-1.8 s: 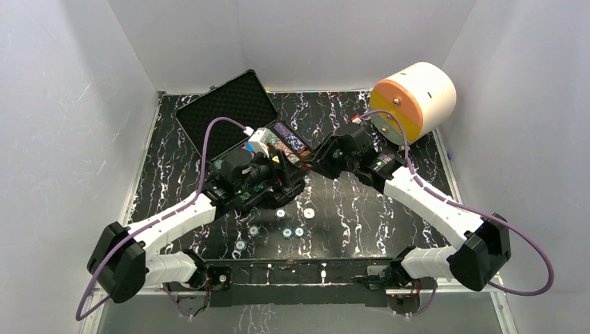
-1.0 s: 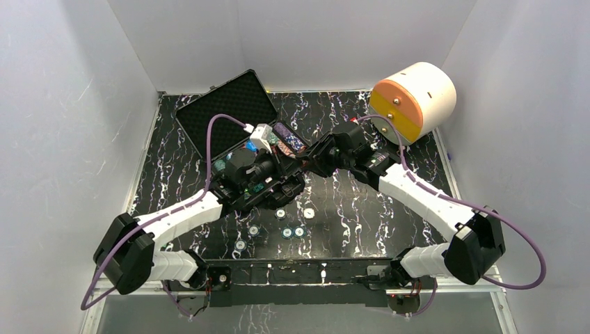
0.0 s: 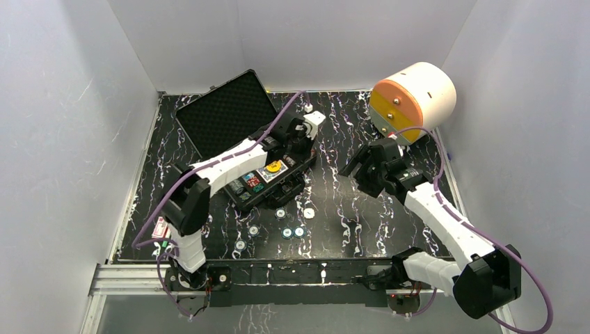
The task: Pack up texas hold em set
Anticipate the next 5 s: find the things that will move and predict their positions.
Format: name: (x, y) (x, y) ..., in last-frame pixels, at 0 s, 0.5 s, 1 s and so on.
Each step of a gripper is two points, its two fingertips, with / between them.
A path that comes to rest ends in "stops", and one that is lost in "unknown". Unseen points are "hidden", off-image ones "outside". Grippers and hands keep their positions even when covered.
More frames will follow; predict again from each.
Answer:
robot's left gripper: (310, 155)/(310, 155) (311, 157)/(311, 157) (307, 153)/(307, 153) (311, 156)/(311, 156) (309, 156)/(310, 156) (304, 151)/(304, 151) (300, 148)/(304, 151) (291, 137)/(304, 145) (228, 132)/(258, 134) (201, 146)/(233, 143) (198, 148)/(228, 141)
robot's right gripper: (340, 171)/(358, 185) (340, 180)/(358, 194) (340, 180)/(358, 194) (340, 180)/(357, 194) (340, 180)/(357, 194) (340, 180)/(357, 194) (340, 180)/(357, 194) (335, 187)/(354, 198) (290, 205)/(312, 204) (274, 213)/(292, 209) (279, 213)/(291, 210)

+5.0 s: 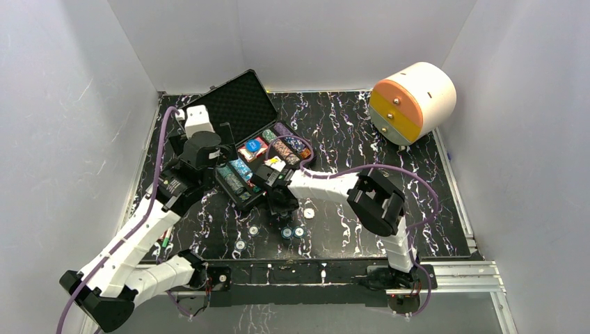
robot's left gripper: (195, 146)/(226, 141) (225, 169)/(252, 167) (265, 177)/(279, 181) (283, 170)/(288, 171) (279, 165)/(279, 165) (252, 197)/(252, 197) (246, 201)/(246, 201) (246, 196)/(246, 196) (250, 198)/(250, 198) (244, 196)/(244, 196) (240, 193)/(245, 195)
robot's right gripper: (279, 213)/(290, 210) (286, 203)/(298, 202) (292, 168)/(301, 175) (282, 164)/(290, 174) (281, 156)/(295, 173) (307, 161)/(322, 176) (304, 168)/(319, 182) stops

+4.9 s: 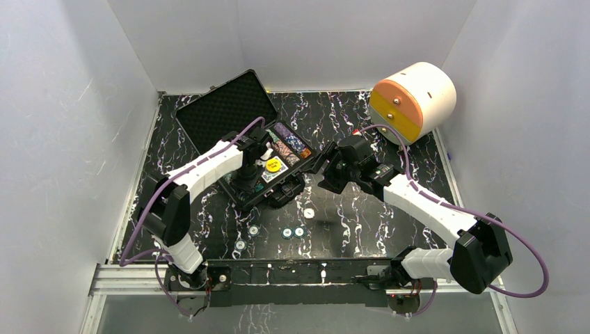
robot's left gripper: (241, 194)/(245, 196) (240, 176)/(248, 180) (191, 118)/(215, 116) (185, 110)/(212, 106) stops
robot's right gripper: (304, 169)/(319, 183) (293, 183)/(311, 190) (260, 221)/(281, 217) (232, 256)/(246, 242) (234, 250)/(247, 237) (236, 248)/(247, 238) (238, 245)/(247, 237) (248, 231)/(257, 225) (243, 237)/(256, 227) (225, 257)/(240, 240) (225, 252)/(235, 239)

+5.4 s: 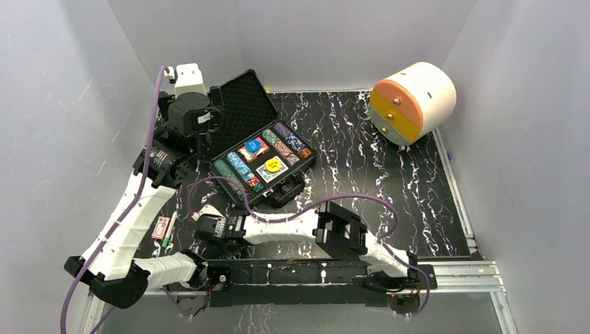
robot's left gripper: (182, 111)/(211, 107) (182, 111)/(211, 107) (182, 111)/(211, 107) (182, 111)/(211, 106) (182, 111)/(211, 106) (182, 111)/(211, 106) (184, 114)/(213, 110) (200, 129)/(231, 124) (251, 166)/(274, 166) (289, 183)/(303, 181) (296, 177)/(303, 176)
robot's right gripper: (230, 252)/(238, 242) (236, 245)/(245, 236) (248, 232)/(258, 224) (251, 227)/(261, 219) (247, 231)/(262, 218) (249, 229)/(263, 219) (253, 226)/(263, 220) (272, 202)/(285, 199) (306, 174)/(317, 179) (301, 173)/(309, 182) (297, 170)/(304, 179)

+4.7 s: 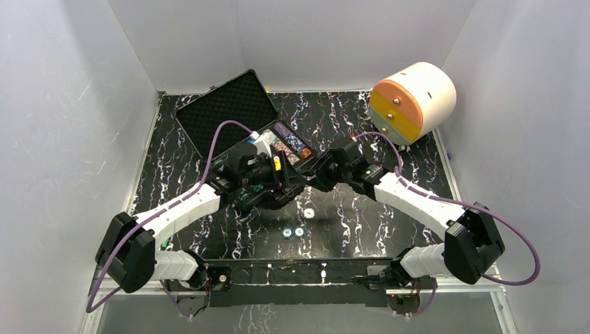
robot's left gripper: (293, 182)/(305, 180) (297, 177)/(301, 176) (295, 177)/(295, 177) (262, 183)/(262, 183) (248, 198)/(248, 198) (247, 194)/(248, 194) (243, 194)/(246, 195) (241, 192)/(247, 195) (248, 189)/(249, 190) (246, 190)/(247, 191) (246, 194)/(246, 194)
robot's right gripper: (300, 172)/(307, 181) (297, 170)/(303, 179) (297, 167)/(311, 185) (309, 164)/(327, 179) (306, 172)/(325, 186) (302, 176)/(320, 188) stops

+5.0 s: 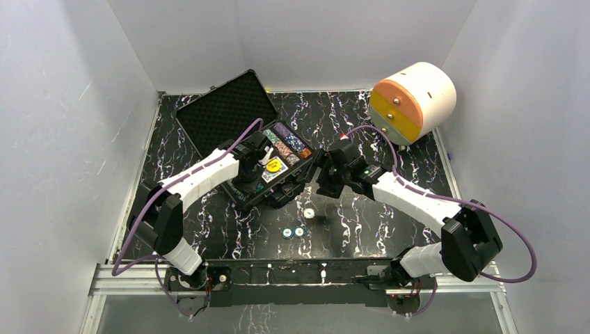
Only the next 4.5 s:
white poker chip: (309, 213) (309, 213) (309, 213) (309, 213) (309, 213) (310, 214) (310, 214) (311, 214) (310, 212) (310, 201)
robot's left gripper: (246, 194)/(246, 194) (248, 194)/(249, 195) (248, 181)/(258, 184) (234, 165)/(259, 165) (234, 166)/(260, 164) (241, 174)/(265, 171) (242, 175)/(267, 172) (242, 176)/(267, 173) (253, 186)/(275, 184) (277, 204)/(294, 204)
robot's right gripper: (299, 179)/(317, 190) (299, 185)/(318, 195) (299, 191)/(320, 197) (299, 214)/(317, 212) (301, 213)/(315, 212) (305, 211)/(316, 210) (304, 211)/(318, 210) (304, 212)/(317, 211) (306, 212)/(317, 211) (304, 194)/(315, 197)

